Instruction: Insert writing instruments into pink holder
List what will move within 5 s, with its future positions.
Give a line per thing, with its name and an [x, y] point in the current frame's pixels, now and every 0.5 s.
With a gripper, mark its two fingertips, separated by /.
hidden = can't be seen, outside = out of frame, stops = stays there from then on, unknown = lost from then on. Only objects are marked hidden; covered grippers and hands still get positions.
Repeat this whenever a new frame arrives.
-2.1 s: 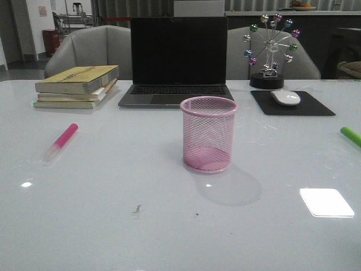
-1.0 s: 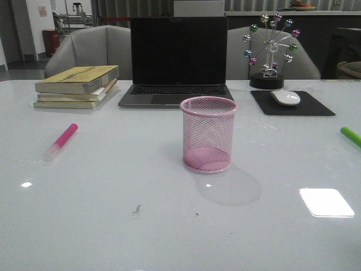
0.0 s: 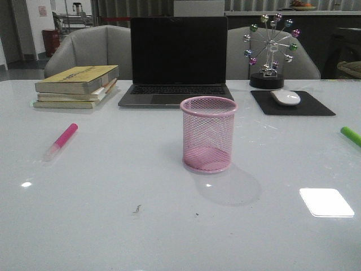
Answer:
left gripper: outside outside outside outside outside outside outside outside [0, 41]/[9, 40] [4, 59]/[36, 57] [18, 79]/[52, 78]

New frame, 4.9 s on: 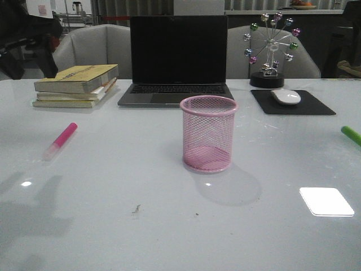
left gripper: [17, 78]/[51, 77] [19, 84]/[53, 83] [21, 90]/[55, 89] [22, 94]/[56, 93] [22, 94]/[56, 93] [22, 94]/[56, 93] [22, 94]/[56, 93] [22, 95]/[55, 94] stops
right gripper: [354, 64]/[360, 64] [345, 82]/[360, 82] [336, 101]/[360, 101] [331, 116]/[360, 116] [330, 128]/[360, 128] [330, 140]/[360, 140] [335, 142]/[360, 142] [338, 142]/[360, 142] [336, 144]/[360, 144] [339, 146]/[360, 145] [348, 145]/[360, 143]

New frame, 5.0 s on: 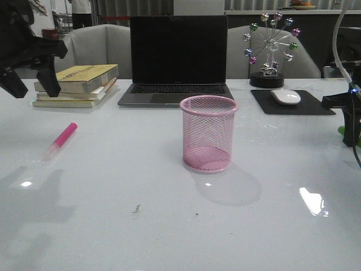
green marker pen: [355, 140] [338, 120] [301, 72] [267, 37] [253, 3] [266, 5] [279, 7] [243, 32] [222, 37] [206, 41] [205, 52]
left gripper: [21, 97]/[55, 95] [21, 97]/[55, 95] [21, 97]/[55, 95] [21, 97]/[55, 96] [20, 98]/[54, 97] [20, 98]/[54, 97] [20, 99]/[54, 98] [20, 99]/[54, 98] [20, 101]/[54, 100] [21, 104]/[55, 103] [20, 105]/[54, 104]
right gripper: [349, 146]/[360, 143] [329, 122]/[346, 121] [293, 72]/[309, 70] [261, 42]/[276, 41] outside outside outside [230, 24]/[238, 18] [213, 37]/[222, 30] [198, 50]/[207, 42] [198, 54]/[206, 47]

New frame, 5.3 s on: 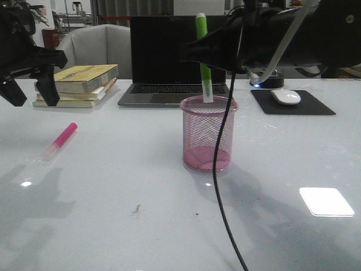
green marker pen: [204, 58] [200, 122] [205, 123] stops
pink marker pen: [61, 142] [61, 142] [61, 142] [61, 142] [61, 142] [61, 142] [61, 142] [60, 142] [60, 142] [63, 140] [72, 118]
left gripper: [20, 105]/[54, 104] [19, 106]/[53, 105] [19, 106]/[53, 105] [33, 112]/[65, 111] [45, 122]/[75, 121] [45, 133]/[76, 132] [44, 141]/[73, 140] [42, 142]/[69, 142] [54, 141]/[74, 142] [62, 139]/[75, 140] [69, 117]/[83, 117]
right gripper: [197, 57]/[206, 50] [191, 59]/[204, 47] [194, 17]/[229, 12] [214, 7]/[255, 3] [231, 10]/[273, 5] [233, 15]/[274, 10] [234, 21]/[275, 15] [234, 24]/[276, 18] stops

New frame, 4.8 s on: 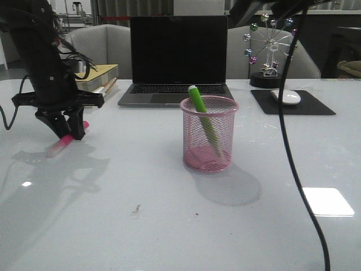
pink marker pen: [68, 139] [77, 92] [80, 55] [85, 43] [110, 32] [163, 12] [189, 28] [202, 48] [212, 60] [216, 61] [217, 85]
left gripper: [65, 138]/[80, 139] [73, 91]/[87, 91] [77, 54]/[90, 55] [82, 42]/[96, 43] [110, 28]/[122, 29] [164, 4]/[175, 5] [191, 11]/[203, 15] [207, 31]/[216, 37] [217, 47]/[225, 53] [221, 51]/[229, 57] [224, 52]/[235, 60]
right gripper: [234, 24]/[276, 18] [234, 24]/[276, 18] [248, 22]/[291, 16] [259, 20]/[301, 15] [264, 20]/[306, 14] [287, 24]/[330, 18] [294, 25]/[338, 19] stops

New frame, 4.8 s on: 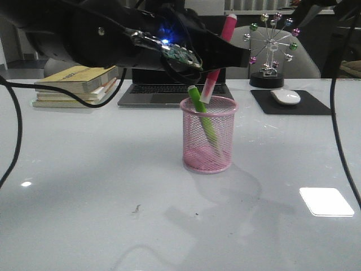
green marker pen: [207, 123] [203, 114] [212, 125] stops
pink marker pen: [219, 59] [214, 124] [210, 126] stops
left gripper: [222, 51]/[230, 58] [228, 53]/[241, 63] [228, 45]/[243, 54] outside outside outside outside outside outside outside outside
right gripper: [295, 25]/[338, 19] [295, 25]/[338, 19] [295, 25]/[339, 18] [301, 11]/[345, 5] outside outside outside outside outside outside outside

